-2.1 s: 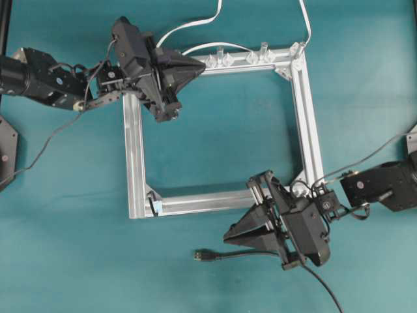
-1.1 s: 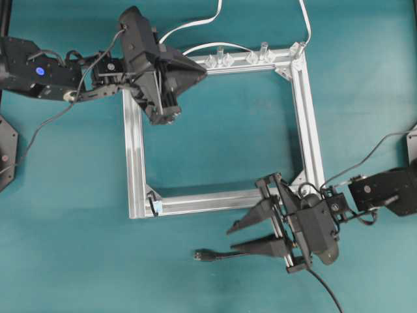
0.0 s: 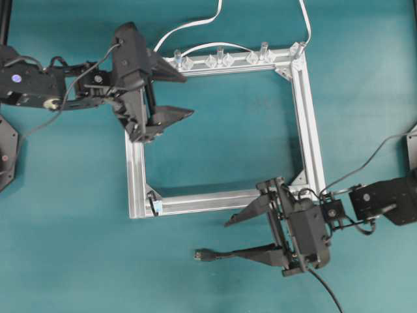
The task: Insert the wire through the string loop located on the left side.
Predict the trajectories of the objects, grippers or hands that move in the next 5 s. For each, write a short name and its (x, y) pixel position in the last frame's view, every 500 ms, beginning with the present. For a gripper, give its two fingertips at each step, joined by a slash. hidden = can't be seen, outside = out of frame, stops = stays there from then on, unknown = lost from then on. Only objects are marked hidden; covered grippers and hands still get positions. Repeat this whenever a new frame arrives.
black USB cable: (279, 256) (279, 256) (279, 256) (279, 256) (280, 257) (281, 257) (286, 256) (292, 252) (293, 246) (293, 232) (293, 219)
robot's left gripper: (184, 75)/(194, 116) (177, 79)/(186, 120) (176, 79)/(185, 121) (176, 79)/(185, 120) (176, 79)/(185, 121) (176, 79)/(185, 121) (176, 81)/(185, 122) (177, 83)/(185, 125) (178, 85)/(185, 127) (177, 86)/(185, 127) (178, 91)/(184, 133)
robot's right gripper: (238, 261)/(228, 224) (229, 270)/(218, 235) (227, 273)/(218, 238) (229, 272)/(220, 239) (231, 272)/(222, 240) (232, 265)/(231, 260) (235, 265)/(233, 261) (234, 266)/(233, 261) (234, 254)/(232, 249) (229, 241)/(228, 236) (221, 214)/(220, 209)

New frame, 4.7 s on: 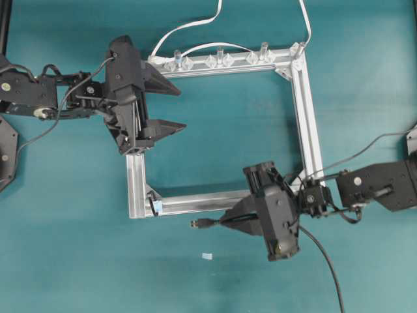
black USB cable: (293, 224) (294, 215) (293, 210) (285, 212) (271, 214) (262, 214) (254, 213) stops
robot's left gripper: (178, 89)/(185, 131) (177, 92)/(183, 134) (175, 93)/(181, 135) (175, 93)/(181, 135) (175, 95)/(181, 136) (174, 95)/(180, 137) (172, 96)/(178, 138) (166, 97)/(172, 139) (134, 113)/(136, 156) (118, 138)/(115, 181) (131, 152)/(126, 197)
robot's right gripper: (225, 228)/(224, 223) (220, 207)/(219, 202) (220, 206)/(219, 200) (211, 208)/(210, 202) (194, 211)/(193, 206) (183, 204)/(183, 199) (172, 206)/(171, 200) (167, 207)/(166, 201) stops

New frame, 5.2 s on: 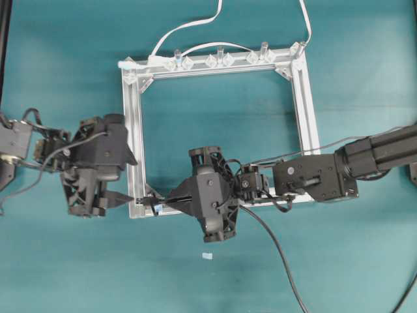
black USB cable: (251, 213) (251, 213) (251, 215) (251, 215) (251, 215) (251, 215) (251, 215) (251, 215) (248, 221) (241, 235) (241, 249)
robot's left gripper: (135, 159)/(131, 204) (144, 168)/(142, 212) (152, 176)/(150, 220) (147, 178)/(145, 222) (141, 192)/(140, 205) (141, 193)/(140, 205) (141, 193)/(141, 205) (141, 193)/(141, 205) (131, 190)/(130, 203) (110, 199)/(109, 212) (98, 202)/(96, 215)
robot's right gripper: (167, 207)/(166, 201) (167, 207)/(167, 202) (163, 206)/(163, 201) (160, 204)/(160, 199) (161, 205)/(160, 199) (160, 204)/(159, 199) (162, 217)/(159, 187) (164, 225)/(160, 181) (164, 226)/(160, 182) (165, 229)/(160, 184) (183, 230)/(177, 186)

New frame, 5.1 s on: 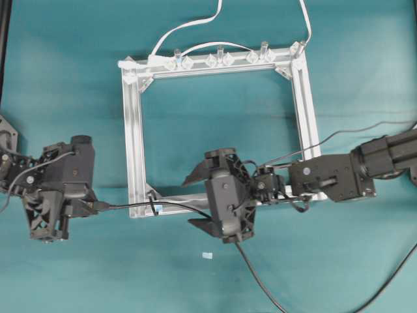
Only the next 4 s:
black USB cable: (241, 252) (245, 262) (236, 261) (229, 264) (233, 267) stops
robot's left gripper: (96, 202)/(95, 215) (82, 201)/(80, 214) (61, 204)/(58, 217) (56, 206)/(54, 219) (59, 195)/(53, 230) (70, 182)/(65, 220) (80, 157)/(76, 196) (80, 156)/(76, 195) (75, 151)/(71, 190)
robot's right gripper: (187, 230)/(181, 185) (201, 231)/(194, 186) (216, 227)/(209, 183) (219, 226)/(212, 182) (219, 227)/(212, 183) (214, 227)/(207, 181) (209, 214)/(203, 165) (209, 212)/(204, 163) (208, 206)/(203, 157)

